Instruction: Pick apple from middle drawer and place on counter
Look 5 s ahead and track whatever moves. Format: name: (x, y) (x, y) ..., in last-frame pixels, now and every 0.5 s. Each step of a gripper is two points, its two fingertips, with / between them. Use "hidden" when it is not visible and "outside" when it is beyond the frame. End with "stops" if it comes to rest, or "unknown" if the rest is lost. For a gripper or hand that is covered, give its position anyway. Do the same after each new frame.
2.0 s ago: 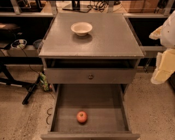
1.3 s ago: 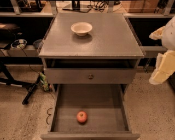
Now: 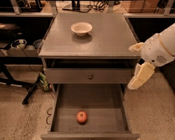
robot gripper: (129, 49)/(130, 87) (129, 50)/(128, 88) (123, 53)/(119, 91) (116, 59)/(110, 96) (110, 66)/(104, 101) (111, 68)/(105, 102) (111, 70)/(105, 104) (108, 75)/(103, 108) (106, 80)/(102, 112) (103, 85)/(100, 116) (100, 88)/(96, 117)

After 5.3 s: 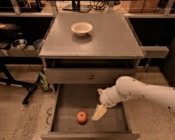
robot gripper: (98, 90)/(93, 119) (98, 91)/(92, 119) (97, 91)/(90, 118) (95, 93)/(88, 118) (94, 95)/(86, 119) (92, 97)/(85, 121) (93, 100)/(85, 123) (90, 102)/(83, 125) (83, 104)/(76, 126) (82, 106)/(76, 124) (79, 109)/(76, 120)

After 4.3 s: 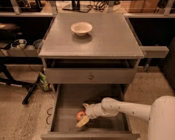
red apple: (82, 117) (82, 115) (81, 115) (81, 114) (81, 114) (81, 111) (82, 107) (82, 107) (81, 106) (80, 102) (79, 95)
robot gripper: (83, 104)/(77, 126) (80, 108)/(76, 121) (79, 109)/(76, 120) (78, 108)/(76, 119) (78, 108)/(76, 119) (78, 105)/(76, 116) (77, 103)/(77, 113) (77, 102)/(77, 113) (76, 100)/(76, 112) (75, 96)/(75, 109) (73, 89)/(73, 103)

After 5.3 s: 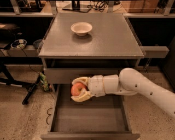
red apple: (79, 90) (78, 80) (78, 77) (77, 68) (77, 59) (78, 53) (78, 46) (78, 45) (78, 39) (79, 35) (80, 34)
robot gripper: (72, 83)/(72, 98) (72, 73)/(70, 87) (72, 70)/(70, 84) (70, 61)/(69, 76) (71, 52)/(69, 66) (72, 47)/(71, 60) (73, 40)/(72, 53) (72, 39)/(71, 51) (73, 33)/(71, 45) (74, 29)/(72, 41) (74, 28)/(72, 40)

